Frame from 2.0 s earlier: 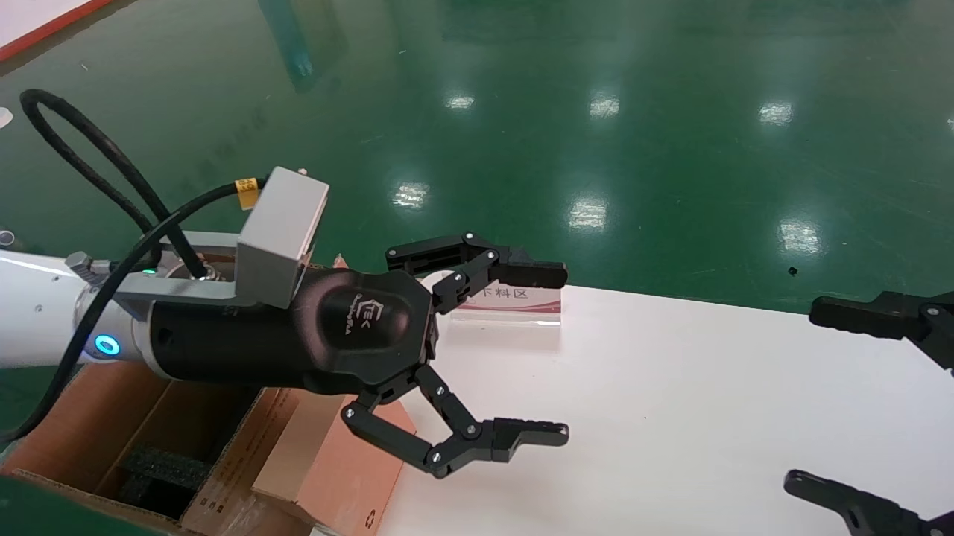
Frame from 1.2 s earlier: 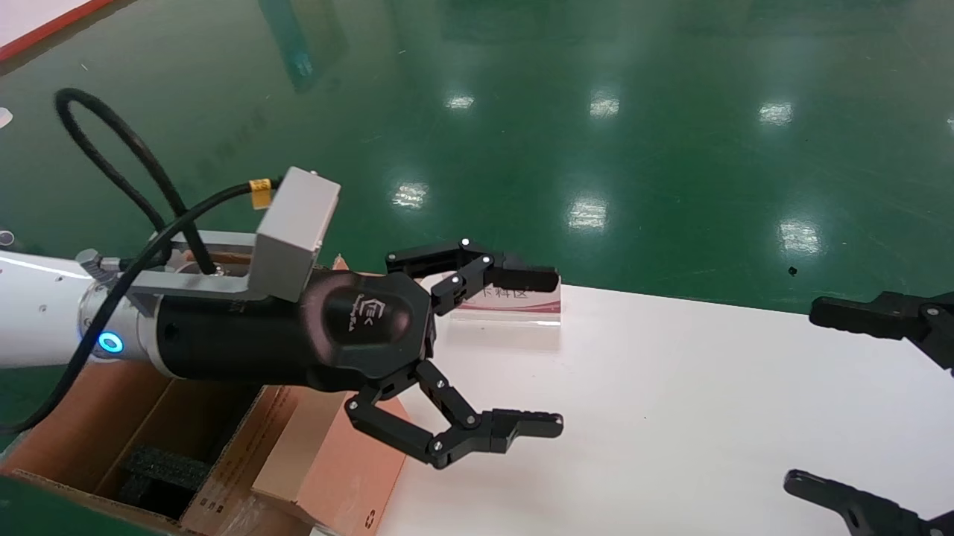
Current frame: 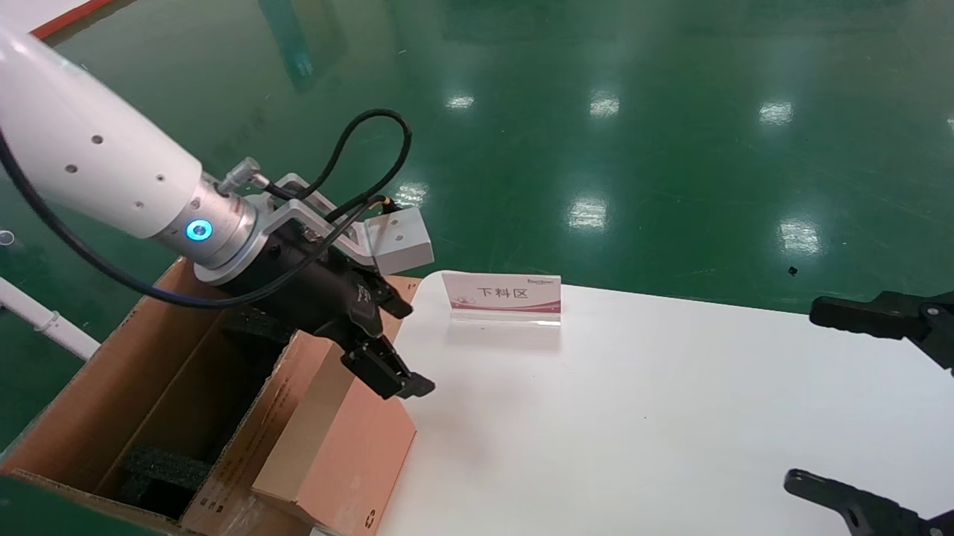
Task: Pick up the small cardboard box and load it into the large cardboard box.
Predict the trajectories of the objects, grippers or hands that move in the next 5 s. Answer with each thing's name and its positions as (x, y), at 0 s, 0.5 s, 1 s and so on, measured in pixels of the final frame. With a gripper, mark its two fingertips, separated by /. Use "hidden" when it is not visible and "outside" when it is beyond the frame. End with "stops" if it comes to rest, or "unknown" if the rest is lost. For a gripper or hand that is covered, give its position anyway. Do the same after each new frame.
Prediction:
small cardboard box: (337, 445) (337, 445) (337, 445) (337, 445) (337, 445) (335, 445) (333, 445) (330, 445) (298, 351) (245, 194) (175, 244)
robot's left gripper: (436, 396)/(428, 329) (406, 439)/(393, 372) (357, 449)/(338, 384) (333, 472)/(309, 410) (333, 480)/(308, 421) (332, 480)/(307, 421) (332, 478)/(310, 425) (330, 470)/(315, 436) (343, 395)/(331, 372) (267, 230)/(250, 208) (136, 276)/(118, 255)
robot's right gripper: (912, 506)/(925, 342) (912, 506)/(925, 342) (912, 506)/(925, 342) (912, 506)/(925, 342) (912, 506)/(925, 342) (912, 506)/(925, 342) (904, 495)/(917, 346) (883, 459)/(894, 363) (874, 427)/(879, 384) (876, 439)/(884, 376) (892, 475)/(904, 354)

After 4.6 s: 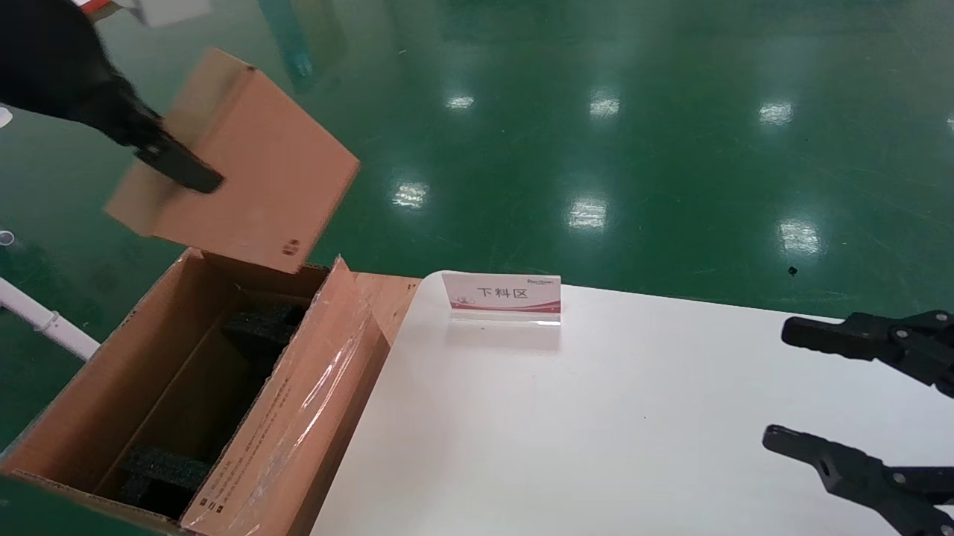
small cardboard box: (234, 162) (161, 264) (93, 361) (109, 380) (135, 372) (136, 372) (132, 373) (134, 369) (142, 362) (146, 347) (147, 365)
robot's left gripper: (236, 221)/(219, 198) (119, 298)/(101, 277) (90, 373)/(72, 354) (110, 390)/(92, 374) (138, 380)/(121, 365) (135, 375)/(119, 360) (129, 380)/(112, 364) (136, 374)/(120, 359) (149, 358)/(133, 344) (152, 348)/(138, 336) (148, 363)/(134, 352)
robot's right gripper: (878, 445)/(887, 372) (897, 484)/(909, 350) (911, 504)/(924, 342) stops

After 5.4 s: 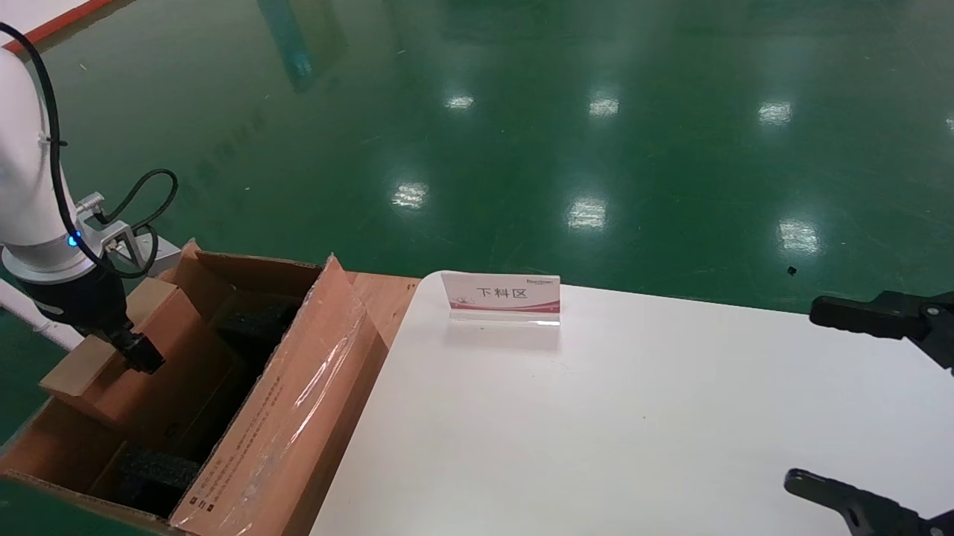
small cardboard box: (146, 371) (146, 372) (169, 382) (205, 408) (221, 421) stops
robot's left gripper: (144, 370)/(129, 359) (143, 374)/(127, 361) (147, 376)/(120, 355) (158, 374)/(120, 342) (235, 336)/(209, 295) (315, 345)/(302, 295) (440, 394)/(435, 333) (542, 437)/(542, 356) (592, 456)/(597, 343) (568, 453)/(575, 308) (563, 454)/(571, 306)
robot's right gripper: (913, 505)/(926, 341) (913, 505)/(926, 341) (913, 505)/(926, 341) (913, 505)/(926, 341) (913, 505)/(926, 341) (913, 505)/(926, 341) (913, 504)/(926, 341) (913, 504)/(926, 341) (913, 504)/(926, 341) (913, 503)/(926, 341) (901, 487)/(914, 347)

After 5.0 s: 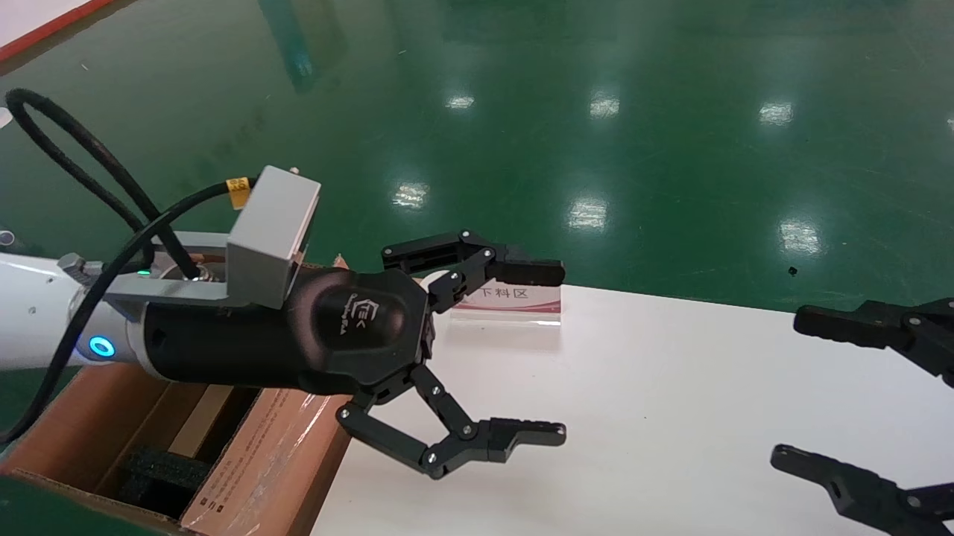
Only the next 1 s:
robot's right gripper: (901, 487)/(914, 347) (880, 446)/(889, 369) (874, 419)/(878, 389)

